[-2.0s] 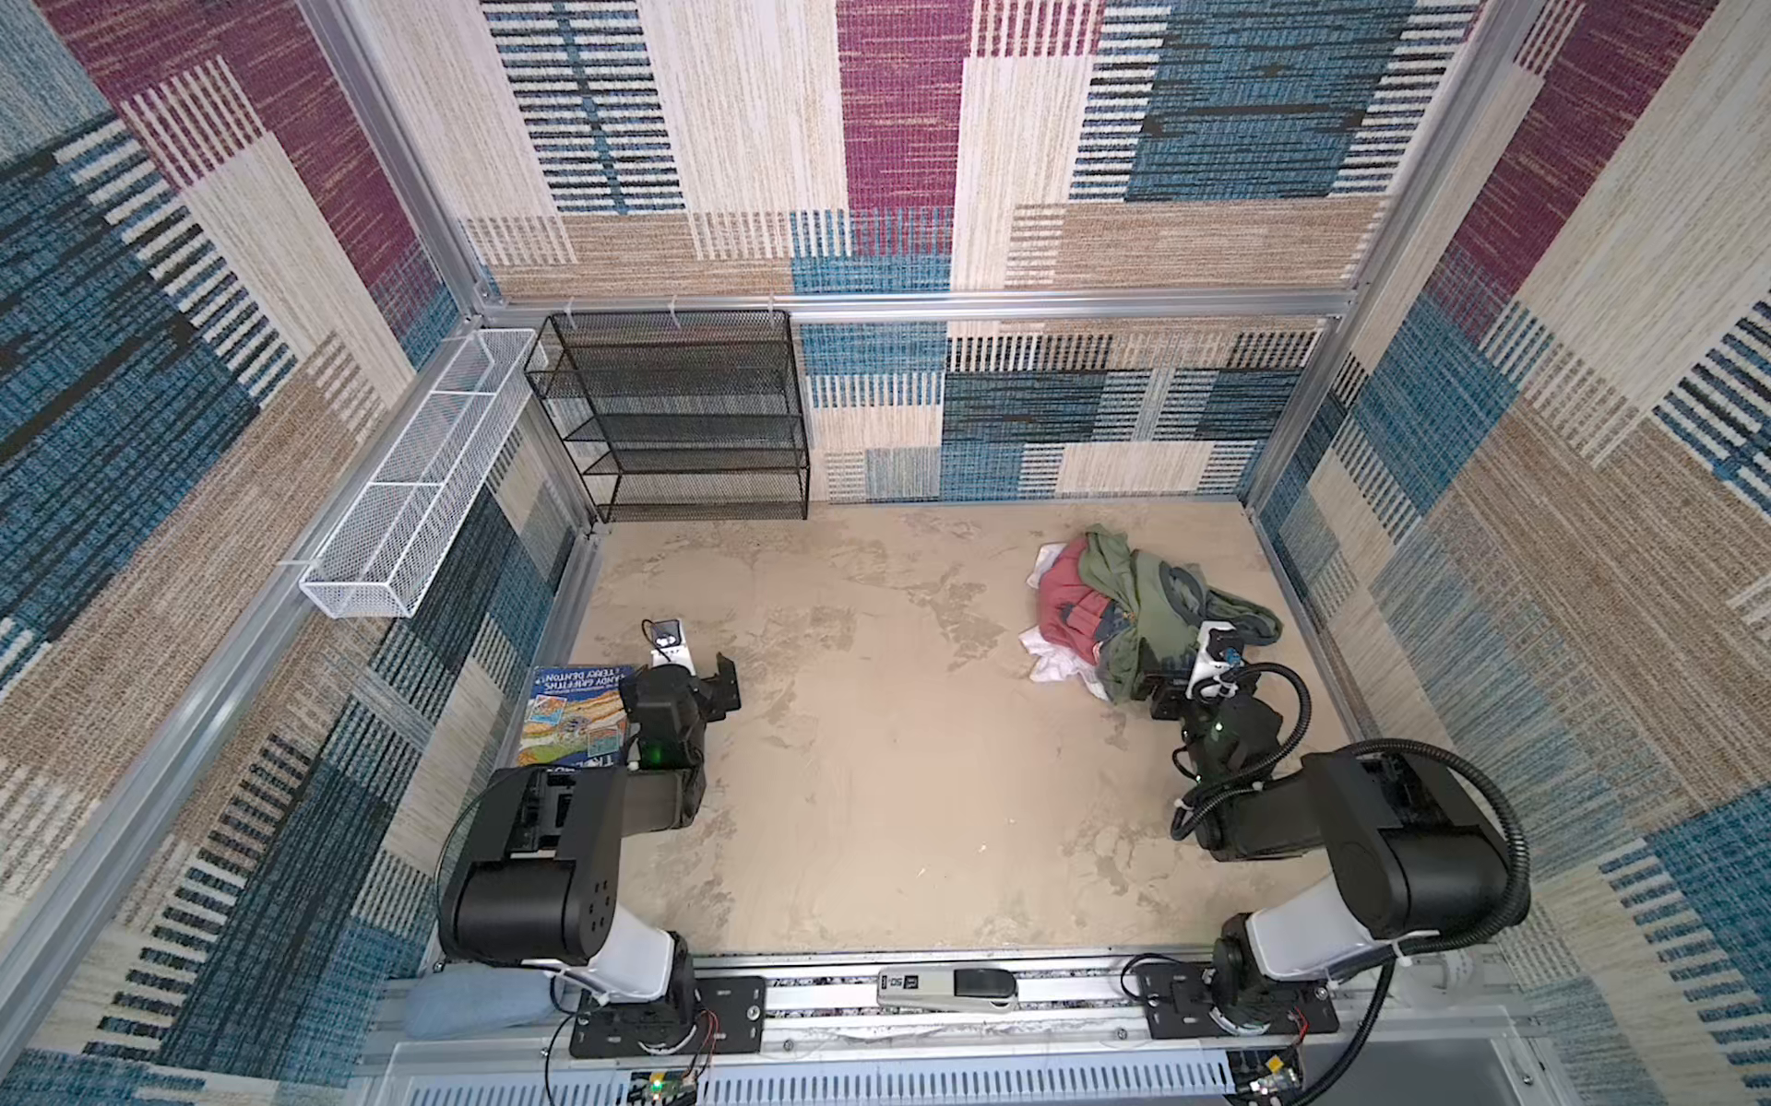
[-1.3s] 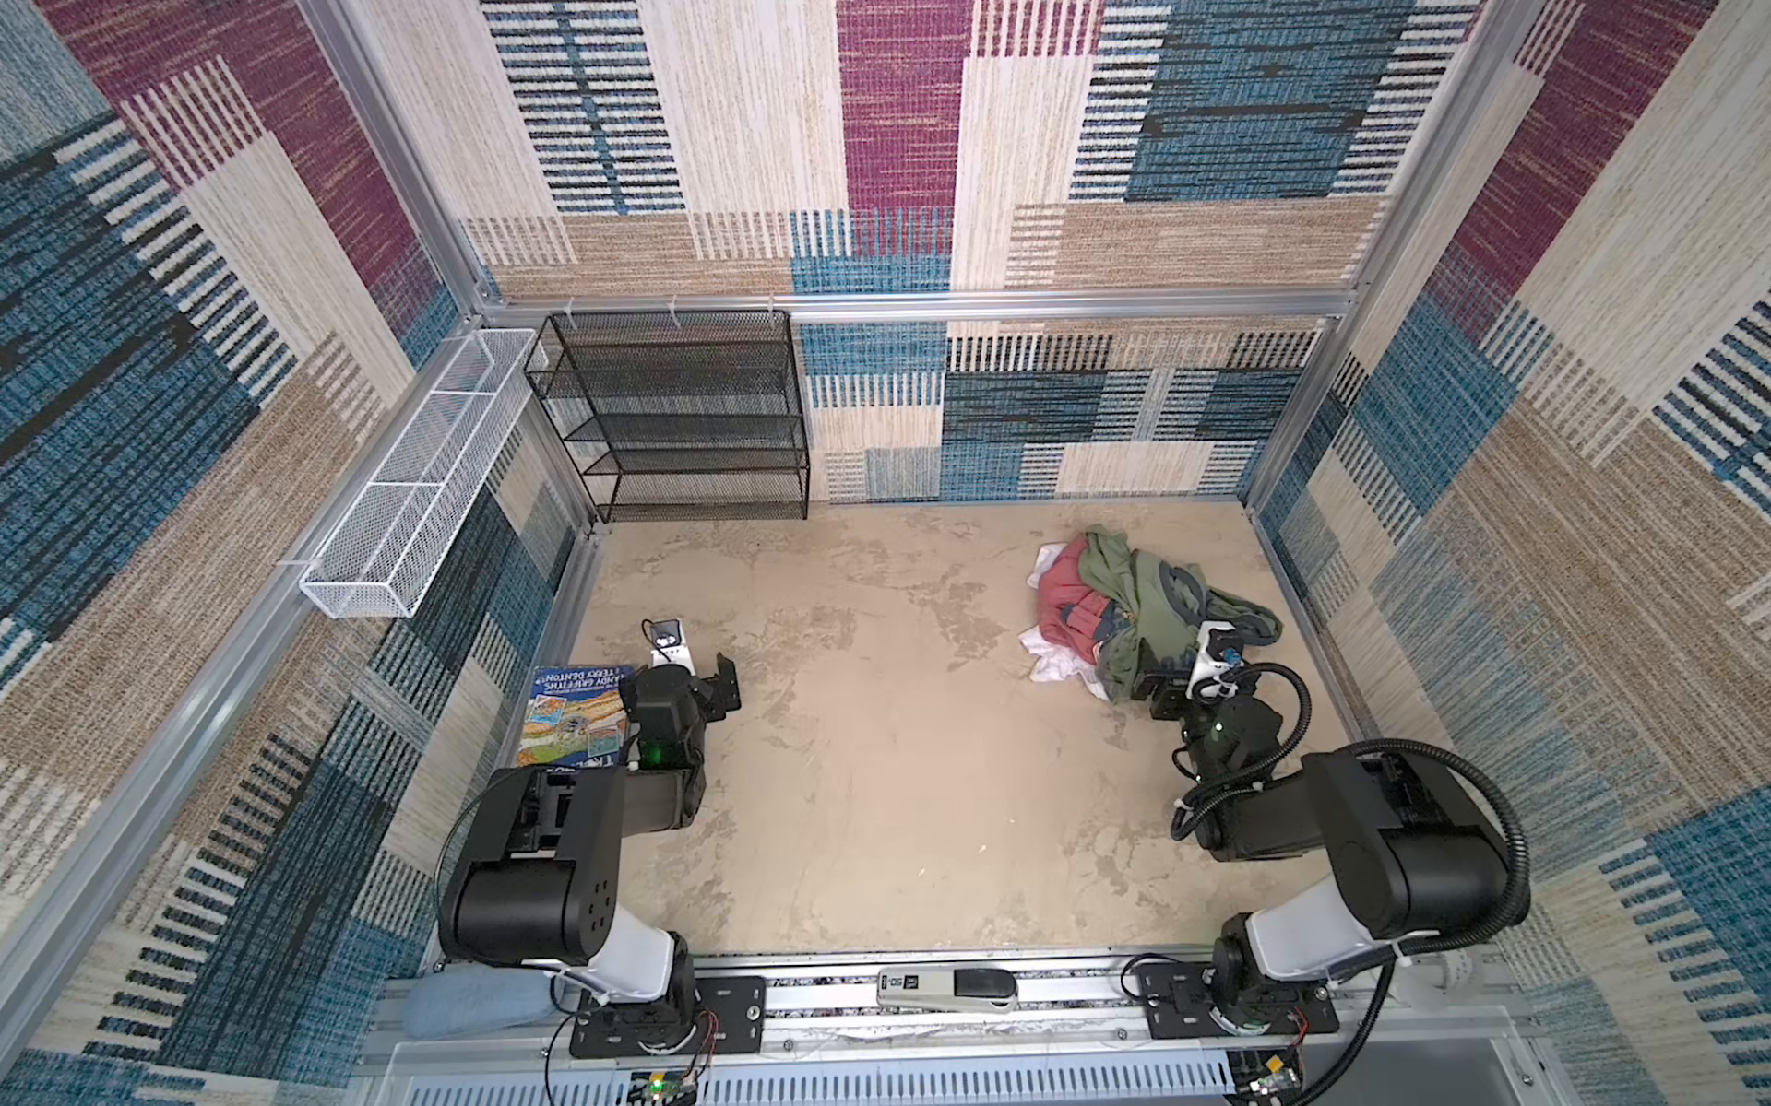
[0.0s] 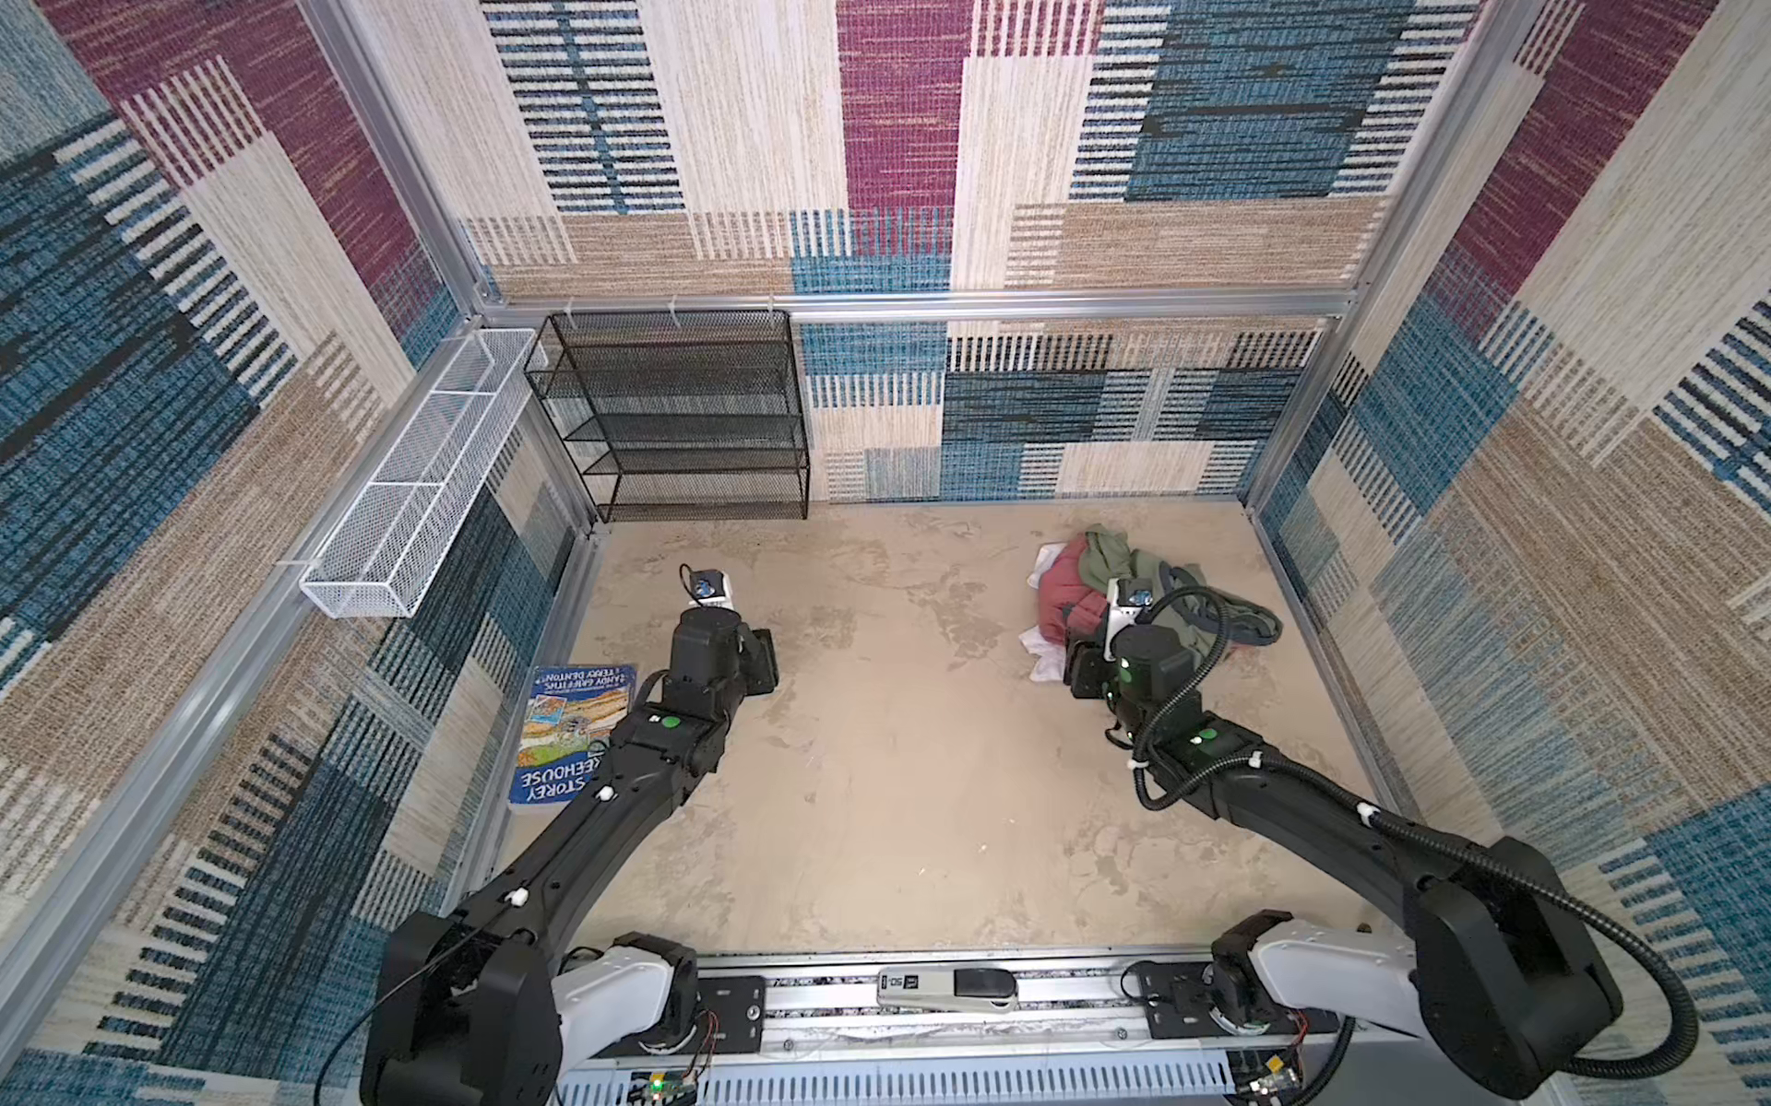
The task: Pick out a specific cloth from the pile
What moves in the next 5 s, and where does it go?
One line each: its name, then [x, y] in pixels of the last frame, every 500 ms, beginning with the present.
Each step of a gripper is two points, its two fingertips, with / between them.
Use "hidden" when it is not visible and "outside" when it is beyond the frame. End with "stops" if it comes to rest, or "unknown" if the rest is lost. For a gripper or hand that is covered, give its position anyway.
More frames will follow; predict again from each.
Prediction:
white cloth: [1071, 628] [1071, 628] [1071, 628] [1071, 628] [1071, 625] [1075, 606] [1088, 589] [1099, 581] [1082, 545] [1007, 506] [993, 489]
red cloth: [1079, 600] [1079, 600] [1079, 600] [1079, 600] [1081, 599] [1099, 595] [1126, 608] [1135, 619] [1121, 625] [1071, 625] [1071, 625]
robot's left gripper: [720, 641]/[764, 635] [731, 660]/[773, 653] [732, 659]/[774, 652] [736, 655]/[777, 648] [736, 649]/[777, 643] [735, 639]/[776, 633] [735, 631]/[775, 625] [732, 618]/[774, 612] [732, 614]/[773, 607] [731, 601]/[773, 594] [711, 595]/[754, 587]
robot's right gripper: [1071, 631]/[1116, 632] [1039, 670]/[1080, 671] [1033, 671]/[1068, 672] [1039, 668]/[1067, 668] [1057, 646]/[1060, 647] [1088, 581]/[1091, 581] [1107, 524]/[1110, 525] [1118, 452]/[1121, 452] [1115, 376]/[1119, 376] [1111, 294]/[1115, 293] [1018, 306]/[1021, 305]

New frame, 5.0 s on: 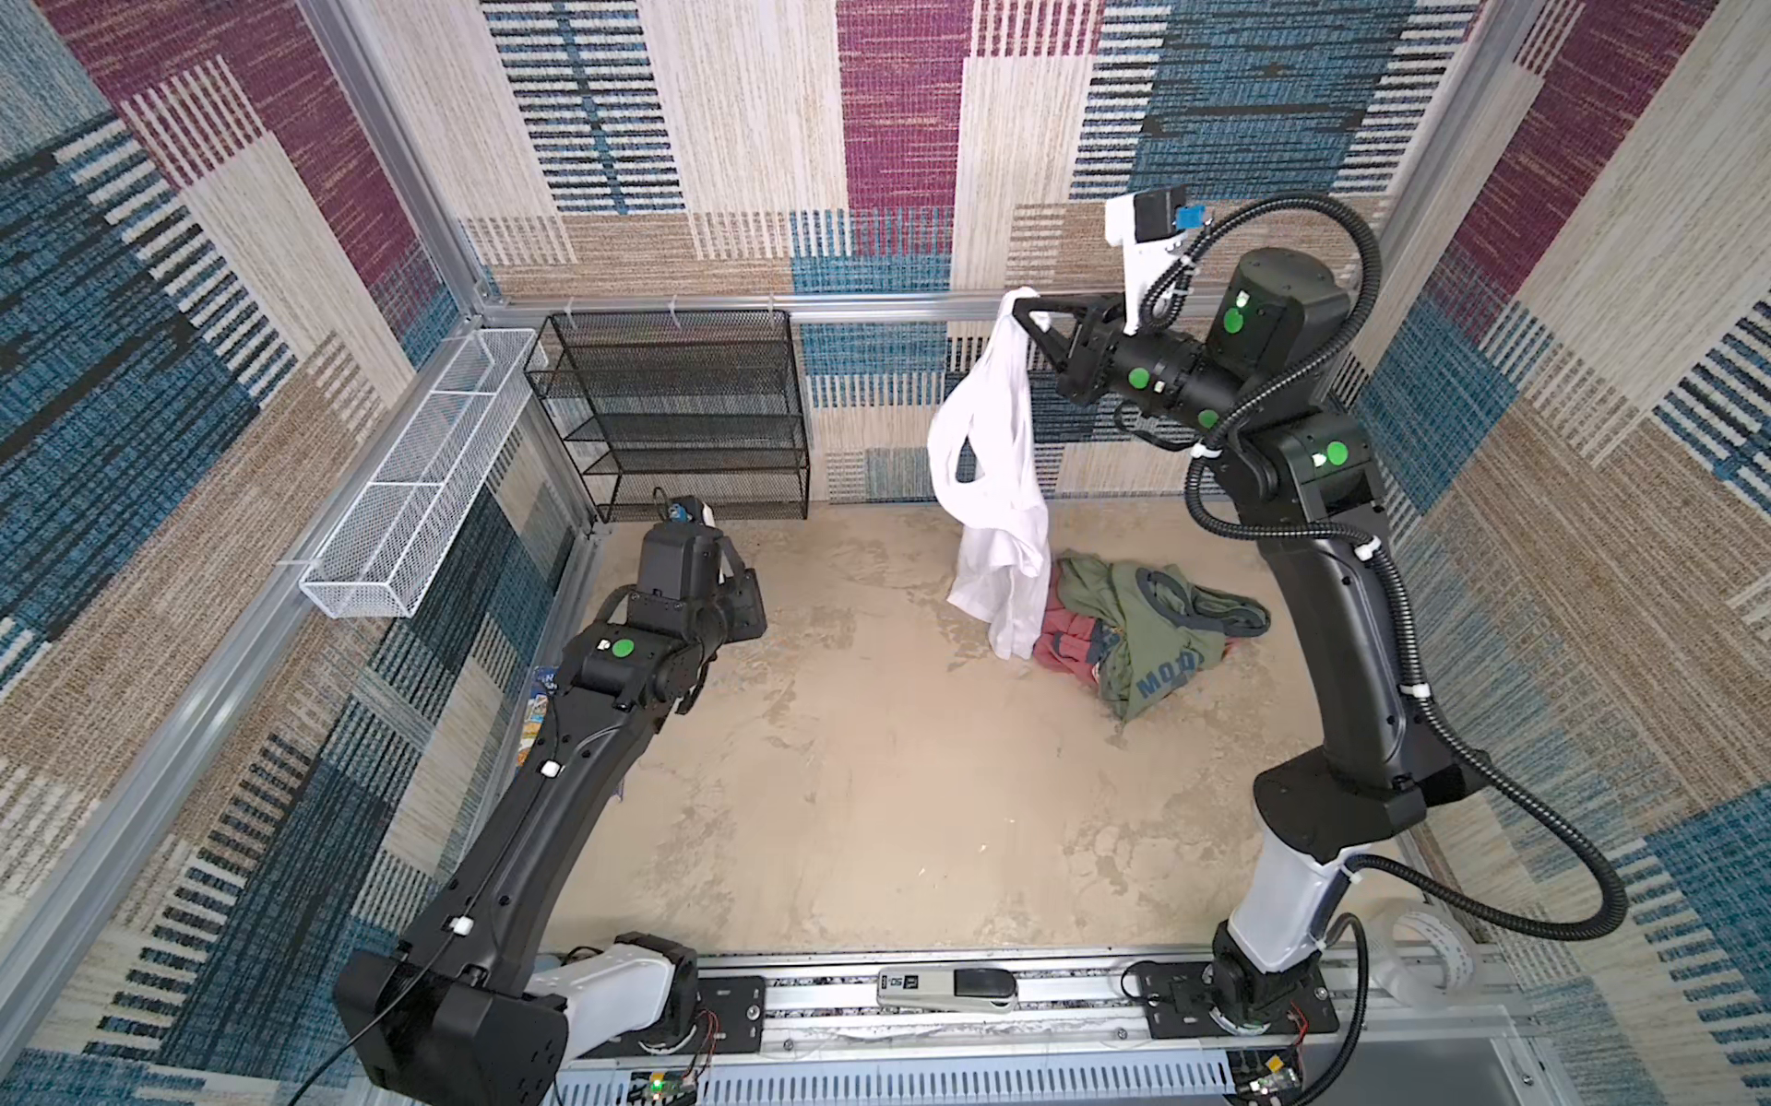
white cloth: [993, 489] [883, 521] [811, 585] [812, 643] [836, 658] stops
robot's left gripper: [711, 595]/[754, 587] [648, 645]/[698, 633] [619, 678]/[670, 666] [613, 697]/[663, 685] [638, 692]/[685, 680] [664, 687]/[708, 675] [739, 672]/[777, 667] [806, 661]/[841, 660] [886, 648]/[920, 651] [931, 651]/[965, 656] [945, 669]/[976, 675]
robot's right gripper: [1018, 306]/[1020, 305] [873, 348]/[875, 347] [749, 434]/[750, 432] [736, 523]/[738, 522] [756, 594]/[768, 589] [777, 619]/[805, 606] [833, 605]/[864, 593] [937, 552]/[972, 545] [1010, 537]/[1049, 533] [1057, 546]/[1094, 547] [1060, 553]/[1094, 554]

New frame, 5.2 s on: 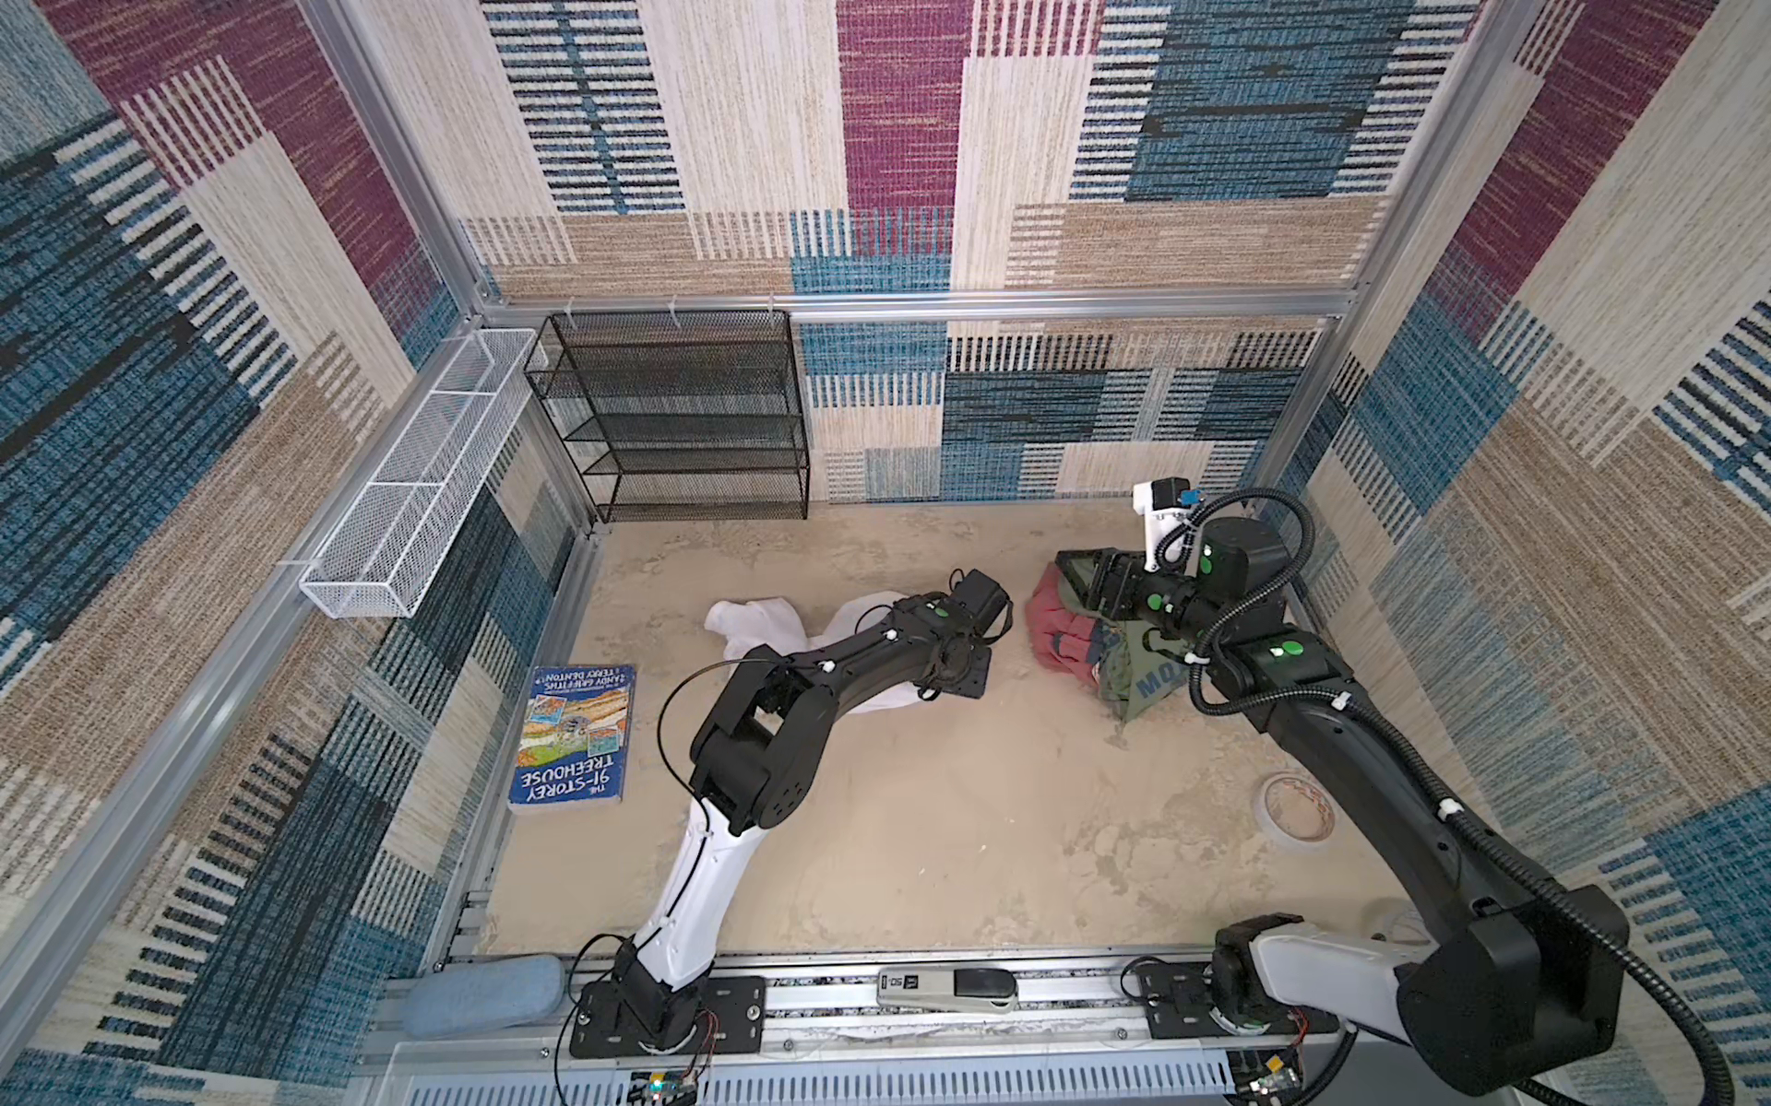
white cloth: [836, 658] [836, 653] [837, 652] [838, 646] [814, 646] [759, 669] [760, 681] stops
robot's left gripper: [944, 675]/[974, 682] [959, 676]/[959, 676] [946, 639]/[947, 639] [907, 598]/[909, 598] [788, 589]/[790, 589] [708, 635]/[709, 635] [704, 647]/[705, 647] [709, 653]/[711, 653] [708, 642]/[740, 637] [783, 673]/[808, 673] [802, 686]/[827, 687]
robot's right gripper: [1059, 557]/[1092, 558] [1059, 556]/[1092, 558] [1058, 554]/[1090, 557] [1049, 549]/[1080, 551] [985, 554]/[1016, 549] [941, 563]/[971, 557] [932, 571]/[961, 564] [932, 573]/[962, 566] [947, 579]/[978, 572] stops

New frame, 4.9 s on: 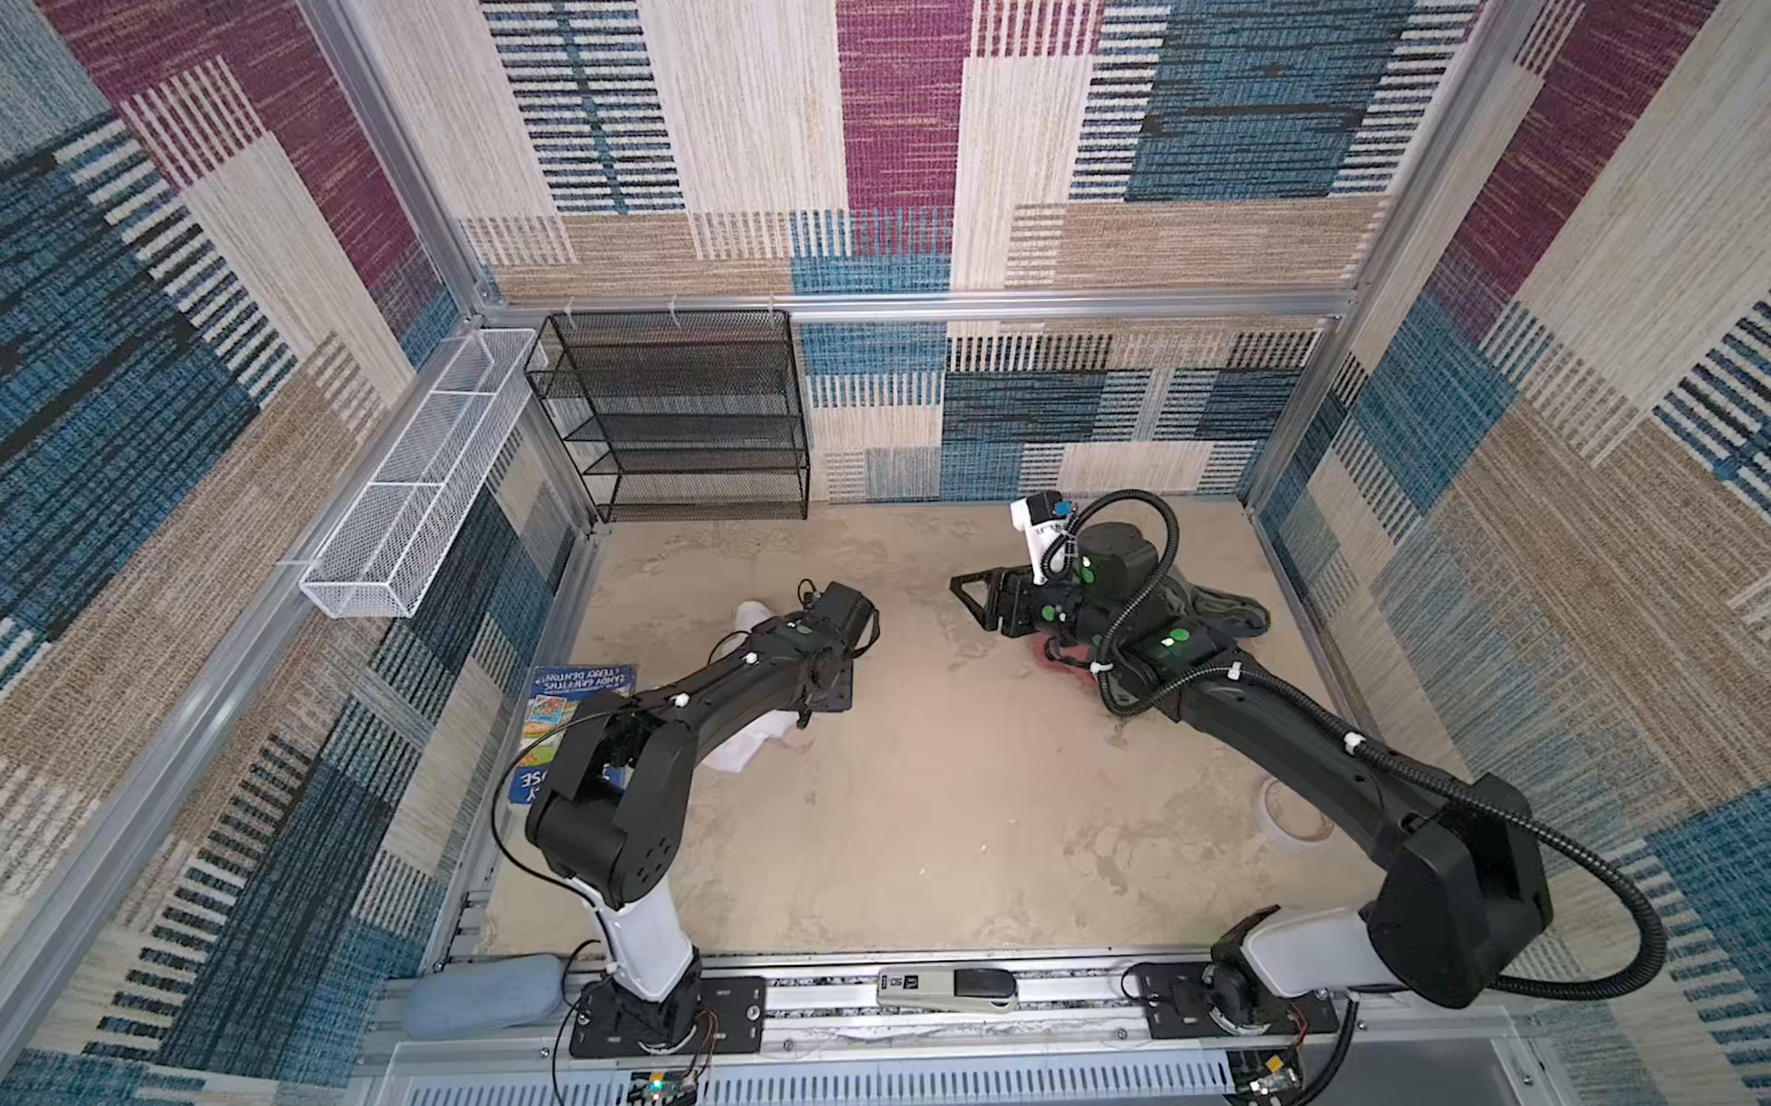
white cloth: [756, 686] [759, 683] [763, 677] [789, 666] stops
robot's left gripper: [797, 692]/[826, 692] [804, 686]/[804, 686] [803, 649]/[804, 649] [785, 598]/[785, 598] [723, 669]/[723, 669] [746, 685]/[752, 683] [790, 649]/[816, 649] [820, 655]/[837, 655] [801, 651]/[818, 650] [754, 618]/[803, 613] [674, 653]/[723, 640]
robot's right gripper: [952, 583]/[984, 578] [947, 579]/[981, 575] [947, 580]/[981, 575] [947, 579]/[981, 575] [944, 583]/[975, 579] [946, 582]/[977, 578] [949, 583]/[981, 580] [959, 580]/[993, 577] [961, 585]/[995, 581] [1023, 567]/[1086, 566] [1122, 609]/[1197, 617]

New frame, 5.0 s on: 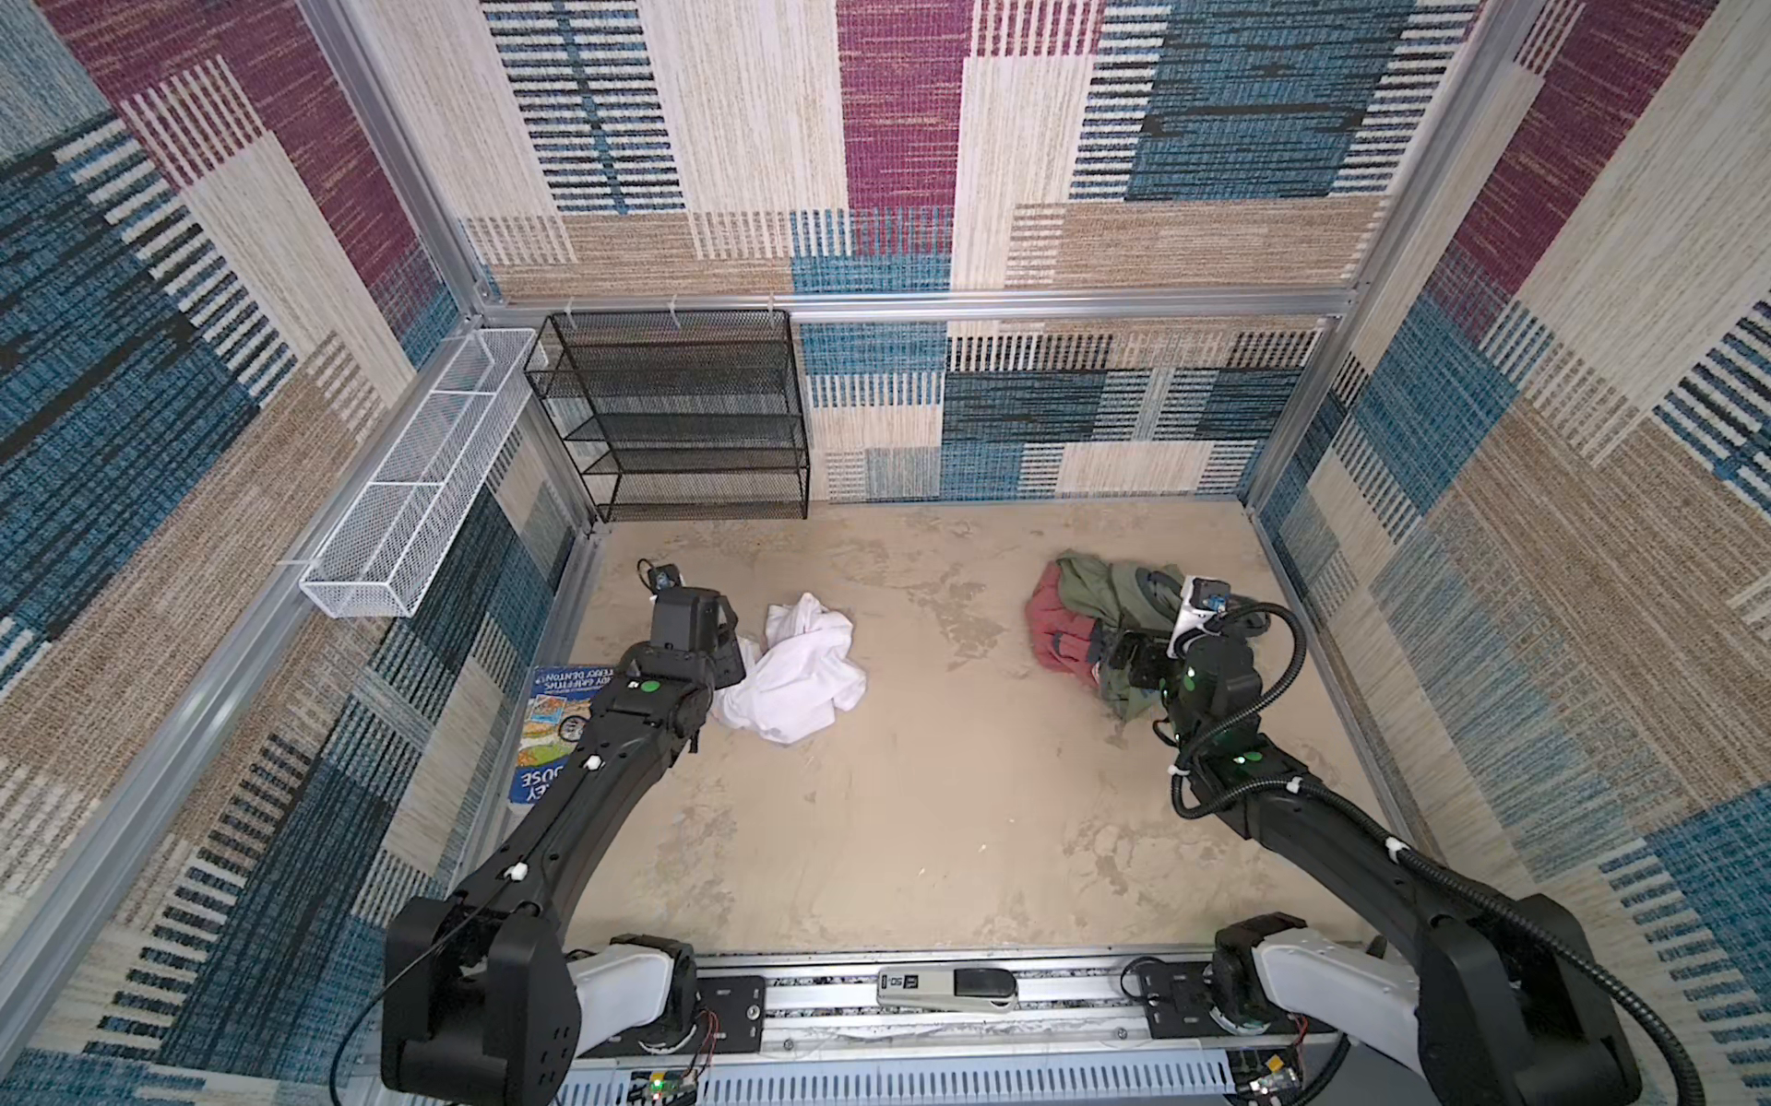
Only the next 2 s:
robot's left gripper: [672, 655]/[721, 642] [641, 685]/[689, 670] [647, 690]/[693, 678] [666, 665]/[714, 659] [669, 664]/[716, 659]
robot's right gripper: [1124, 613]/[1199, 622] [1164, 641]/[1239, 659] [1157, 640]/[1231, 651] [1144, 643]/[1215, 646] [1142, 643]/[1214, 646]

